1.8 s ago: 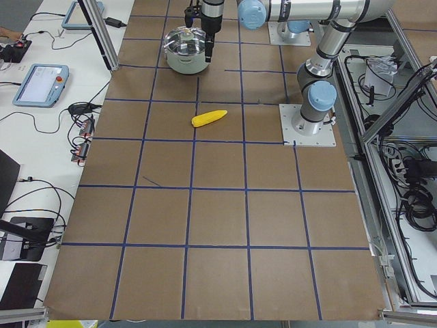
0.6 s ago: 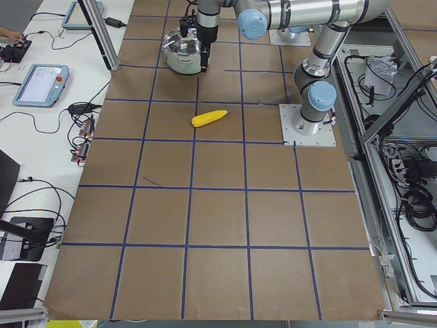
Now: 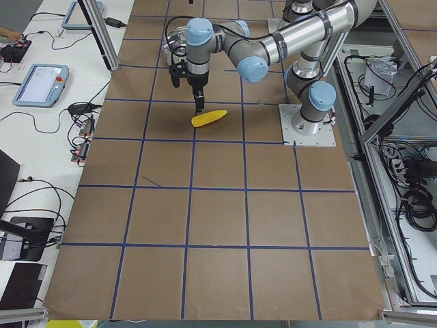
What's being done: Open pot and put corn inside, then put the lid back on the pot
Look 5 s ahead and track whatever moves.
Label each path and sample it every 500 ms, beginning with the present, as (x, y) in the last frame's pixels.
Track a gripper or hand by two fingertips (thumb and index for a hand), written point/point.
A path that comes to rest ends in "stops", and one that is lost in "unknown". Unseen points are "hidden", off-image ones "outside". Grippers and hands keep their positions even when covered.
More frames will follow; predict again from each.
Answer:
yellow corn cob: (209, 118) (209, 118) (209, 118) (209, 118) (209, 118) (209, 118) (209, 115) (208, 112) (207, 105) (204, 91) (202, 80)
robot's left gripper: (199, 111)/(196, 95) (212, 116)/(202, 103) (215, 113)/(205, 101) (212, 119)/(203, 107) (207, 124)/(198, 112) (207, 123)/(198, 112) (206, 121)/(201, 115) (204, 116)/(202, 113) (204, 105)/(201, 103) (199, 86)/(196, 84) (198, 83)/(195, 81)
robot's right gripper: (191, 3)/outside (185, 22)/(184, 12) (184, 23)/(184, 14) (183, 25)/(186, 16) (183, 32)/(185, 23) (184, 36)/(185, 26) (185, 37)/(186, 28) (186, 38)/(186, 28) (186, 37)/(186, 30) stops

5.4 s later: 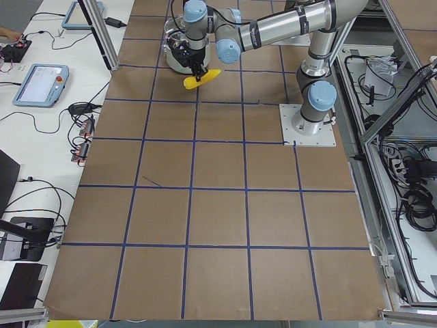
yellow corn cob: (201, 79) (199, 64) (197, 50) (195, 37) (191, 35) (188, 34) (188, 39) (189, 45) (189, 50) stops
human hand: (16, 40)/(24, 38) (16, 40)/(24, 38) (16, 40)/(24, 38) (16, 40)/(24, 38) (16, 40)/(24, 37) (16, 40)/(23, 37) (15, 42)/(20, 42) (15, 44)/(15, 48) (14, 47)/(11, 54) stops
robot's left gripper: (198, 82)/(195, 79) (196, 68)/(193, 66) (194, 51)/(191, 48) (193, 39)/(190, 36) (185, 34)/(182, 32) (186, 37)/(182, 34) (190, 38)/(178, 29) (185, 46)/(174, 33) (188, 53)/(181, 37) (201, 47)/(196, 31) (215, 52)/(213, 36)
robot's right gripper: (186, 25)/(186, 20) outside outside outside outside outside outside outside outside outside (190, 7)/(190, 2)

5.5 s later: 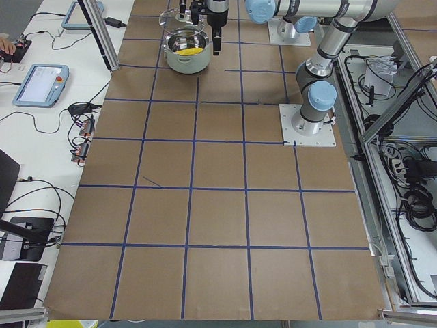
glass pot lid: (181, 21) (180, 29) (182, 33) (184, 36) (185, 37) stops
robot's right gripper: (181, 19)/(181, 13) (178, 26)/(178, 20) (182, 33)/(182, 27) (185, 35)/(184, 29) (185, 36)/(185, 30) (185, 36)/(185, 30) (185, 37)/(185, 31) (185, 37)/(185, 31) (186, 37)/(186, 31) (183, 35)/(183, 25) (177, 12)/(178, 1)

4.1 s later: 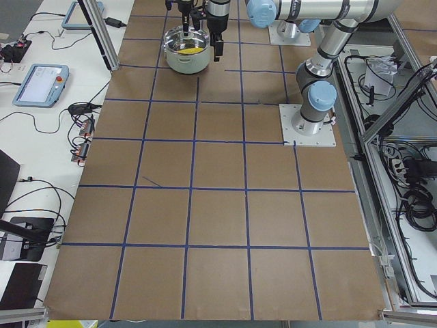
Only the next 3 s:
robot's right gripper: (185, 37)/(185, 30) (181, 32)/(181, 21) (180, 4)/outside outside outside stops

